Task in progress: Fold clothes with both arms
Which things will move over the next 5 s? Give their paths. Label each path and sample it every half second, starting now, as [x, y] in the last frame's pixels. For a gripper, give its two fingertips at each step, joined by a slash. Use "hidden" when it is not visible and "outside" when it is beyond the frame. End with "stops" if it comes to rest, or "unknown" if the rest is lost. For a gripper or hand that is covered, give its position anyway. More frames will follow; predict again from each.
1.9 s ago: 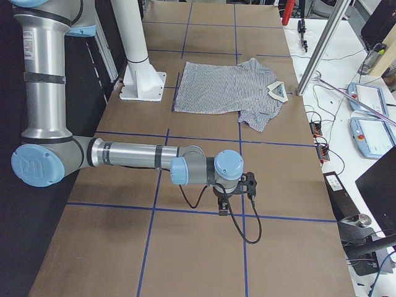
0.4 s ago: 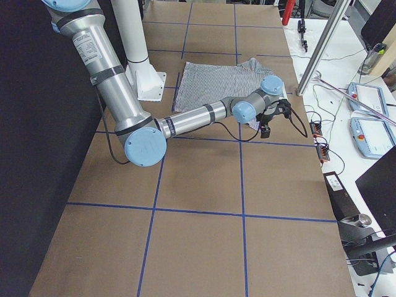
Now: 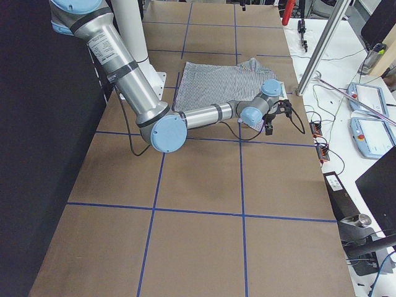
robot's left gripper: [249, 6]/[244, 12] [249, 7]/[245, 12] [250, 7]/[246, 12] [250, 7]/[246, 12] [251, 7]/[246, 12] [251, 7]/[247, 12] [251, 7]/[247, 12] [252, 7]/[247, 12] [253, 16]/[251, 21] [255, 36]/[256, 43] [253, 50]/[254, 57]
robot's right gripper: [264, 120]/[267, 134] [261, 121]/[264, 133] [259, 124]/[262, 135] [260, 128]/[262, 133] [262, 127]/[262, 127] [259, 108]/[259, 108] [261, 95]/[261, 95] [261, 94]/[263, 97] [256, 83]/[258, 94] [249, 90]/[249, 102] [247, 101]/[249, 114]

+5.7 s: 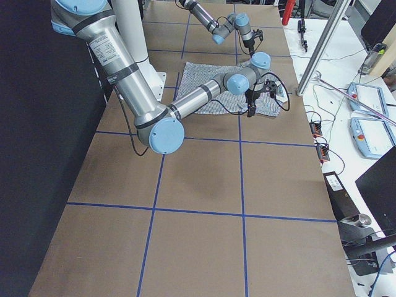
robot's left gripper: [254, 56]/[254, 63] [254, 57]/[254, 63] [255, 61]/[255, 61] [255, 59]/[255, 59] [253, 74]/[253, 74] [253, 79]/[254, 80] [248, 70]/[250, 76] [230, 49]/[230, 54] [222, 41]/[221, 46] stops
robot's right gripper: [247, 103]/[249, 116] [247, 103]/[249, 116] [247, 104]/[249, 117] [247, 104]/[249, 117] [247, 105]/[249, 118] [246, 105]/[248, 119] [244, 104]/[245, 117] [219, 95]/[218, 107] [199, 93]/[196, 104] [187, 101]/[184, 111] [181, 103]/[178, 114]

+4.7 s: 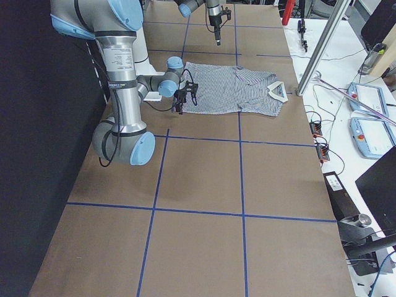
robot's left gripper: [220, 41]/[219, 46] [219, 41]/[219, 46] [219, 40]/[219, 46] [219, 40]/[219, 46] [219, 40]/[219, 46] [214, 44]/[214, 50] [194, 55]/[197, 61] [184, 60]/[187, 66] [184, 62]/[187, 69] [184, 63]/[187, 69] [186, 66]/[187, 67]
robot's right gripper: [185, 103]/[181, 114] [179, 103]/[176, 113] [178, 105]/[174, 115] [177, 107]/[175, 115] [176, 109]/[176, 109] [178, 107]/[178, 107] [180, 106]/[180, 106] [180, 104]/[180, 104] stops

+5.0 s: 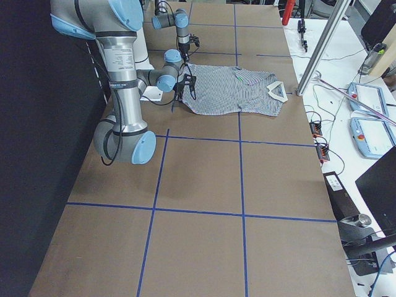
striped polo shirt: [229, 90] [226, 89] [220, 87] [211, 87] [214, 87] [219, 88] [225, 88] [230, 88] stops
robot's left gripper: [186, 66]/[187, 67] [185, 62]/[185, 62] [176, 54]/[176, 54] [164, 51]/[164, 51] [178, 49]/[178, 49] [201, 53]/[201, 53] [216, 54]/[216, 54] [231, 58]/[231, 59] [234, 59]/[234, 60] [238, 58]/[238, 58] [241, 58]/[241, 59]
robot's right gripper: [181, 102]/[181, 102] [180, 100]/[180, 101] [170, 98]/[170, 98] [159, 94]/[158, 94] [179, 94]/[179, 94] [210, 97]/[210, 98] [231, 97]/[231, 98] [246, 103]/[246, 104] [251, 109]/[251, 110] [254, 108]/[254, 108] [255, 106]/[255, 106]

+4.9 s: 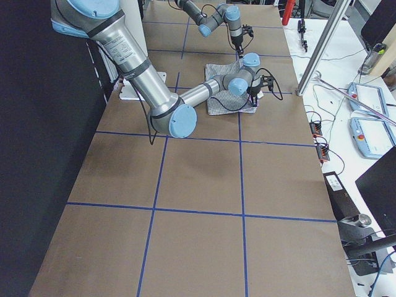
robot's right gripper: [254, 106]/[254, 106] [255, 107]/[255, 107] [255, 107]/[255, 107] [252, 105]/[253, 110] [241, 97]/[242, 109] [223, 95]/[220, 107] [212, 101]/[209, 111] [209, 105]/[206, 116] [213, 105]/[209, 115] stops

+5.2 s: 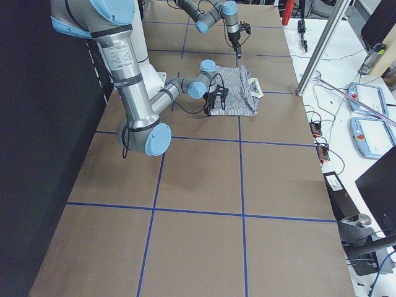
striped polo shirt: [233, 91] [232, 91] [231, 92] [223, 95] [207, 103] [198, 106] [194, 108] stops
robot's left gripper: [236, 52]/[239, 59] [236, 52]/[239, 59] [236, 53]/[239, 59] [236, 51]/[239, 57] [236, 51]/[239, 57] [234, 51]/[237, 58] [222, 57]/[225, 63] [196, 69]/[201, 75] [182, 73]/[188, 80] stops
robot's right gripper: [212, 108]/[209, 116] [210, 112]/[210, 113] [208, 112]/[208, 112] [197, 111]/[197, 111] [174, 115]/[174, 116] [163, 116]/[162, 117] [171, 106]/[165, 111] [190, 92]/[184, 101] [198, 86]/[193, 96] stops

